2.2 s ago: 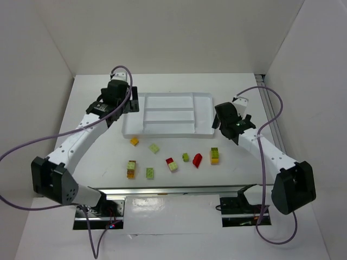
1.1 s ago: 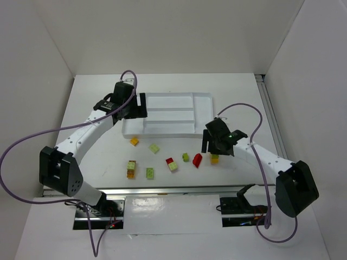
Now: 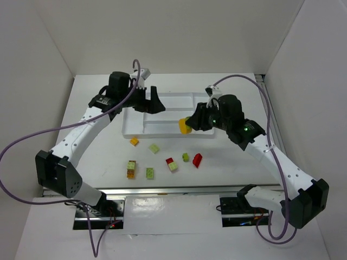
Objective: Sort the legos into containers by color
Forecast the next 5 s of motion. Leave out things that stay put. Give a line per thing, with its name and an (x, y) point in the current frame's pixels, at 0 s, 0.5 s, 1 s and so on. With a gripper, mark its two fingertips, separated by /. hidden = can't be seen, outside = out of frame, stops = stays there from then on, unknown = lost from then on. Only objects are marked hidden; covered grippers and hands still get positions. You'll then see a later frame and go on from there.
yellow rounded lego brick: (184, 126) (169, 123) (164, 123) (163, 126) (162, 124) (143, 110) (130, 112) (128, 115) (127, 116) (127, 116) hidden
lime green rectangular lego brick: (189, 122) (176, 119) (172, 119) (170, 121) (175, 118) (197, 101) hidden (203, 120) stops
robot's left gripper: (151, 105)/(165, 108) (159, 114)/(162, 121) (161, 118)/(160, 126) (166, 123)/(165, 129) (165, 122)/(166, 124) (141, 106)/(146, 105) (127, 113)/(132, 112) (122, 109)/(136, 107) (146, 114)/(158, 116) (146, 123)/(157, 125) (147, 122)/(157, 124)
robot's right gripper: (186, 122)/(192, 121) (173, 118)/(176, 116) (168, 119)/(170, 117) (167, 121)/(169, 119) (172, 118)/(175, 116) (197, 102)/(203, 103) (204, 112)/(210, 113) (200, 107)/(214, 110) (191, 137)/(208, 139) (192, 160)/(206, 163) (194, 159)/(200, 160)

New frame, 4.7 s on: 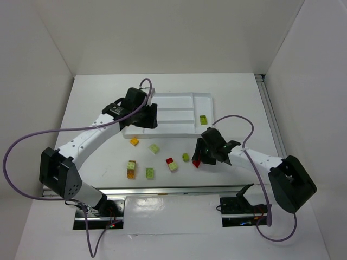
red sloped lego brick: (197, 160) (199, 153) hidden (173, 100) stops
small lime green lego brick: (185, 157) (185, 157) (185, 157) (185, 157) (185, 157) hidden hidden hidden hidden (202, 130) (202, 132)
robot's left gripper: (147, 123)/(157, 125) (147, 122)/(157, 123) (136, 124)/(152, 124) (126, 127)/(142, 125) (126, 127)/(143, 125) (127, 121)/(143, 119) (128, 122)/(144, 120) (131, 123)/(147, 121) (132, 123)/(147, 122) (131, 123)/(146, 122) (122, 119)/(138, 116)
robot's right gripper: (193, 159)/(203, 161) (195, 152)/(201, 153) (181, 110)/(188, 110) (174, 101)/(184, 102) (180, 112)/(193, 112) (177, 157)/(191, 154) (183, 159)/(187, 158) (194, 133)/(199, 133) (206, 123)/(210, 124) (199, 116)/(210, 118) (170, 156)/(184, 150)

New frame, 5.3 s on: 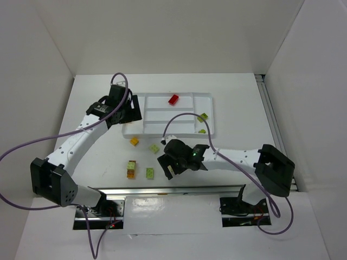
red curved lego brick: hidden hidden hidden hidden (177, 123) (175, 117) (169, 120) (163, 127) (163, 126) (163, 125) (157, 119)
pale green square lego brick: (173, 166) (173, 166) hidden hidden (181, 125) (181, 119) (176, 122) (170, 128) (170, 128) (171, 127) (176, 118)
robot's left gripper: (123, 119)/(139, 116) (125, 120)/(141, 117) (126, 121)/(142, 118) (126, 121)/(143, 118) (133, 99)/(149, 99) (157, 111)/(163, 116) (164, 116)/(164, 121) (166, 117)/(165, 122) (165, 120)/(165, 124) (164, 122)/(164, 124) (156, 115)/(156, 117)
robot's right gripper: (166, 174)/(180, 165) (169, 172)/(178, 166) (169, 168)/(175, 164) (169, 164)/(174, 160) (181, 121)/(186, 120) (180, 120)/(183, 118) (176, 122)/(178, 119) (169, 129)/(170, 127) (169, 128)/(170, 126) (169, 128)/(170, 125) (175, 121)/(178, 118)

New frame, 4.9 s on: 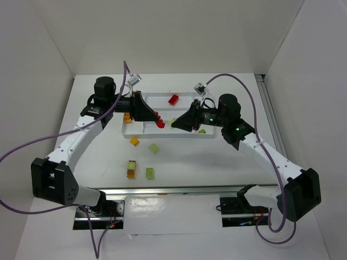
red curved lego brick: (159, 121) (150, 115) (138, 116) (138, 116) (139, 116) (156, 110) (162, 98) (161, 102) stops
pale green square lego brick: (173, 123) (181, 110) hidden (173, 115) stops
robot's left gripper: (159, 117)/(159, 118) (144, 112)/(147, 112) (134, 114)/(138, 113) (134, 114)/(138, 113) (135, 115)/(139, 113) (152, 111)/(156, 109) (159, 98)/(163, 97) (155, 96)/(167, 92) (138, 94)/(153, 90) (115, 98)/(131, 93) (116, 100)/(131, 95)
robot's right gripper: (172, 123)/(174, 121) (178, 108)/(184, 108) (175, 117)/(181, 117) (169, 113)/(179, 113) (180, 109)/(191, 110) (203, 112)/(216, 115) (208, 118)/(222, 121) (208, 120)/(223, 123) (171, 145)/(186, 142) (145, 168)/(160, 161) (143, 172)/(155, 166)

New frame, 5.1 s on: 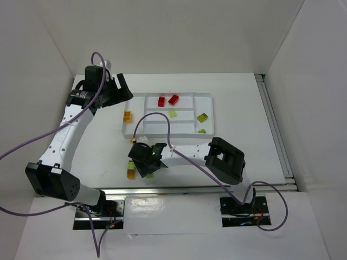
pale green rectangular lego brick: (150, 173) hidden hidden hidden hidden hidden hidden (163, 114) stops
pale green lego brick: hidden (154, 148) (154, 148) (154, 148) (154, 148) (154, 148) (154, 148) hidden hidden hidden (179, 114)
robot's left gripper: (116, 100)/(132, 95) (117, 100)/(133, 96) (118, 101)/(133, 96) (119, 105)/(134, 100) (120, 105)/(135, 100) (120, 105)/(135, 100) (116, 104)/(131, 99) (116, 104)/(131, 99) (115, 109)/(131, 104) (121, 139)/(136, 135) (125, 159)/(141, 155)
robot's right gripper: (144, 173)/(156, 166) (149, 174)/(155, 170) (169, 117)/(176, 116) (168, 114)/(173, 113) (166, 112)/(172, 111) (158, 115)/(171, 114) (152, 151)/(164, 143) (150, 155)/(161, 148) (152, 146)/(157, 143) (174, 108)/(180, 107) (173, 114)/(186, 113)

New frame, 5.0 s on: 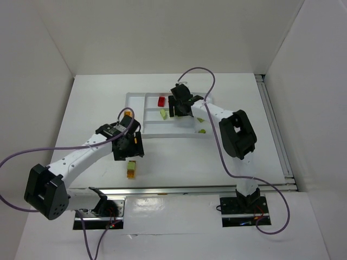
green, brown and yellow lego stack: (131, 169) (131, 169) (132, 168) (135, 163) (145, 143) (156, 123) (157, 125) (157, 126) (154, 122) (152, 119) (152, 119)
robot's left gripper: (125, 159)/(141, 155) (124, 165)/(137, 162) (128, 166)/(136, 164) (130, 166)/(136, 164) (143, 133)/(148, 133) (152, 119)/(154, 120) (154, 121)/(154, 122) (153, 122)/(154, 123) (149, 117)/(150, 118) stops
robot's right gripper: (173, 114)/(186, 113) (175, 106)/(189, 105) (176, 107)/(190, 106) (176, 107)/(190, 106) (192, 114)/(203, 114) (176, 129)/(179, 123) (162, 133)/(163, 126) (161, 131)/(160, 125) (165, 128)/(165, 122) (159, 128)/(158, 121) (153, 124)/(152, 120)

